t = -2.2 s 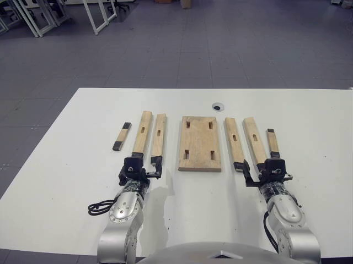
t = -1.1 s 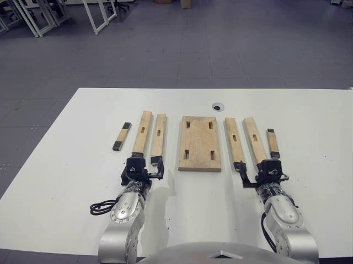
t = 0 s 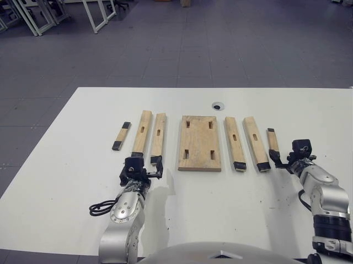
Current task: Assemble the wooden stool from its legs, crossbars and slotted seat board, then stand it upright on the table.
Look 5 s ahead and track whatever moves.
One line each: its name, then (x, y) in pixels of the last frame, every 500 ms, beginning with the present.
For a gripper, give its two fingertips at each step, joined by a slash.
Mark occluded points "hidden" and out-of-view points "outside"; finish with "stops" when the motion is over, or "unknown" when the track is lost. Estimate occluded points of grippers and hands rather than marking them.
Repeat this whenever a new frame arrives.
short wooden crossbar with black ends: (272, 143) (271, 143) (278, 138) (247, 118) (197, 117) (190, 119) (185, 119) (154, 115) (131, 112) (135, 115) (135, 120)
left gripper: (125, 166)/(161, 156) (127, 165)/(161, 157) (130, 157)/(165, 149) (166, 130)/(188, 121) (186, 122)/(198, 113) (187, 118)/(196, 111) (182, 113)/(188, 108) (149, 108)/(156, 105) (125, 104)/(131, 103) (130, 107)/(136, 106) (129, 113)/(135, 112)
right gripper: (270, 150)/(298, 147) (267, 152)/(286, 150) (277, 148)/(286, 147) (249, 132)/(259, 128) (204, 133)/(213, 127) (197, 137)/(206, 131) (197, 140)/(207, 133) (205, 145)/(220, 137) (211, 149)/(231, 140) (211, 146)/(231, 138) (213, 146)/(233, 137)

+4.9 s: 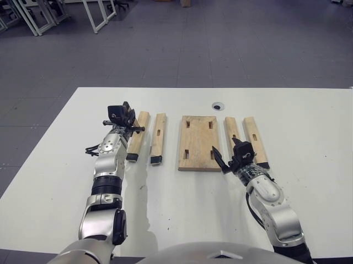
short wooden crossbar with black ends: (133, 118) (141, 131) (137, 135) (137, 135) (137, 135) (137, 135) (136, 136) (138, 135) (139, 135) (136, 135) (102, 59)
slotted wooden stool leg: (138, 136) (148, 150) (145, 154) (145, 154) (145, 154) (145, 154) (145, 154) (145, 153) (145, 153) (144, 153) (129, 83)
left gripper: (127, 111)/(133, 109) (135, 124)/(142, 122) (131, 128)/(140, 126) (121, 118)/(141, 115) (101, 81)/(132, 76) (103, 64)/(136, 57) (107, 129)/(139, 122) (108, 172)/(149, 162) (121, 184)/(151, 178) (135, 168)/(148, 165) (120, 106)/(136, 100)
right gripper: (212, 146)/(233, 137) (214, 145)/(234, 136) (214, 142)/(234, 134) (215, 142)/(234, 135) (216, 144)/(237, 137) (216, 144)/(237, 136) (218, 144)/(238, 137) (221, 146)/(242, 140) (222, 144)/(243, 137) (222, 140)/(244, 133) (236, 110)/(255, 110)

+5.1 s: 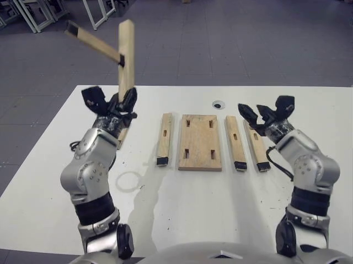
short wooden crossbar with black ends: (95, 43) (193, 59) (201, 63) (207, 67) (216, 63) (224, 59) (228, 62) (204, 101) (196, 113) (196, 120) (197, 129)
slotted wooden stool leg: (126, 69) (223, 80) (239, 81) (242, 88) (249, 88) (256, 88) (254, 85) (230, 112) (222, 119) (223, 124) (226, 131)
wooden seat board with four slots: (200, 144) (200, 144) (200, 144) (200, 144) (200, 144) (200, 144) (195, 152) (187, 170) (184, 172) (188, 178) (194, 184)
left gripper: (117, 94)/(134, 87) (191, 112)/(205, 115) (200, 119)/(212, 121) (200, 125)/(211, 130) (194, 128)/(201, 143) (187, 130)/(190, 155) (184, 140)/(181, 166) (178, 161)/(170, 187) (174, 162)/(165, 188) (177, 161)/(171, 188) (181, 161)/(179, 189)
right gripper: (239, 104)/(257, 105) (218, 72)/(215, 83) (220, 81)/(214, 89) (219, 92)/(216, 96) (226, 90)/(223, 94) (233, 88)/(230, 91) (234, 86)/(236, 86) (212, 119)/(220, 116) (206, 128)/(214, 122) (207, 136)/(216, 126) (210, 144)/(219, 133)

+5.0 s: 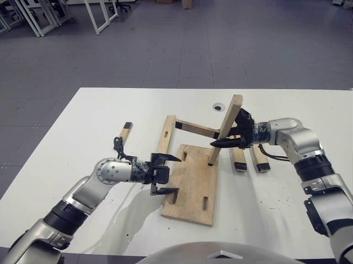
slotted wooden stool leg: (226, 131) (227, 136) (225, 133) (224, 129) (223, 127) (223, 127) (222, 127) (222, 127) (221, 127) (221, 125) (222, 120)
wooden seat board with four slots: (194, 184) (194, 186) (193, 183) (191, 179) (190, 177) (190, 177) (190, 177) (190, 177) (190, 177) (193, 177) (204, 177)
left gripper: (181, 161)/(179, 189) (188, 153)/(192, 181) (188, 157)/(194, 184) (189, 161)/(196, 188) (188, 164)/(197, 189) (187, 164)/(197, 188) (187, 164)/(198, 188) (176, 159)/(193, 180) (148, 155)/(174, 170) (142, 163)/(168, 177) (163, 170)/(186, 195)
right gripper: (210, 144)/(219, 133) (210, 150)/(220, 137) (212, 152)/(221, 136) (214, 154)/(221, 135) (229, 113)/(243, 99) (250, 49)/(274, 45) outside (261, 50)/(293, 65) (258, 146)/(278, 146) (255, 157)/(270, 155) (253, 154)/(268, 152)

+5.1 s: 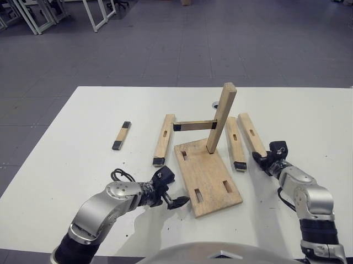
slotted wooden stool leg: (254, 140) (209, 121) (176, 116) (174, 117) (170, 118) (166, 122) (162, 126) (161, 130) (164, 133) (169, 131) (172, 130)
wooden seat board with four slots: (207, 177) (207, 177) (207, 177) (207, 177) (207, 177) (209, 179) (211, 180) stops
left gripper: (168, 172)/(190, 199) (178, 140)/(191, 155) (182, 125)/(195, 130) (186, 112)/(196, 114) (176, 106)/(186, 108) (175, 113)/(183, 117) (173, 120)/(180, 127) (173, 126)/(179, 134) (176, 129)/(181, 138) (181, 128)/(186, 137) (183, 128)/(189, 138)
right gripper: (253, 153)/(268, 151) (230, 150)/(240, 143) (210, 152)/(218, 141) (205, 157)/(215, 144) (220, 150)/(220, 137) (226, 165)/(229, 151) (232, 181)/(238, 165) (236, 190)/(243, 173) (236, 189)/(243, 172) (235, 189)/(242, 172) (233, 183)/(240, 167)

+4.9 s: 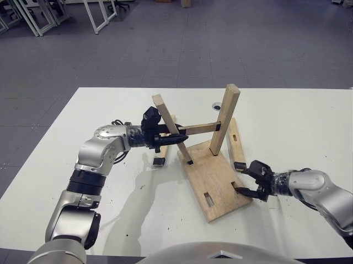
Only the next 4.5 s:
short wooden crossbar with black ends: (200, 129) (201, 130) (201, 131) (201, 133) (202, 135) (206, 136) (209, 136) (206, 136) (203, 138) (209, 137)
slotted wooden stool leg: (225, 120) (226, 121) (228, 123) (230, 125) (231, 127) (234, 127) (237, 127) (233, 129) (230, 131) (237, 131)
slotted wooden stool leg: (172, 130) (172, 133) (174, 134) (175, 136) (177, 137) (181, 136) (183, 136) (178, 135) (175, 134) (182, 133)
wooden seat board with four slots: (213, 180) (213, 180) (213, 182) (213, 184) (213, 186) (216, 186) (217, 185) (211, 186) (206, 187) (210, 187)
left gripper: (184, 127)/(189, 137) (183, 130)/(189, 141) (184, 132)/(190, 142) (185, 134)/(191, 144) (186, 135)/(192, 145) (191, 135)/(196, 145) (195, 134)/(198, 145) (190, 134)/(193, 145) (187, 134)/(189, 145) (194, 133)/(196, 144)
right gripper: (234, 189)/(241, 172) (228, 161)/(237, 149) (220, 141)/(228, 133) (211, 124)/(219, 120) (203, 107)/(210, 106) (202, 100)/(209, 100) (216, 107)/(224, 107) (250, 145)/(256, 140) (231, 155)/(235, 146) (228, 182)/(229, 171)

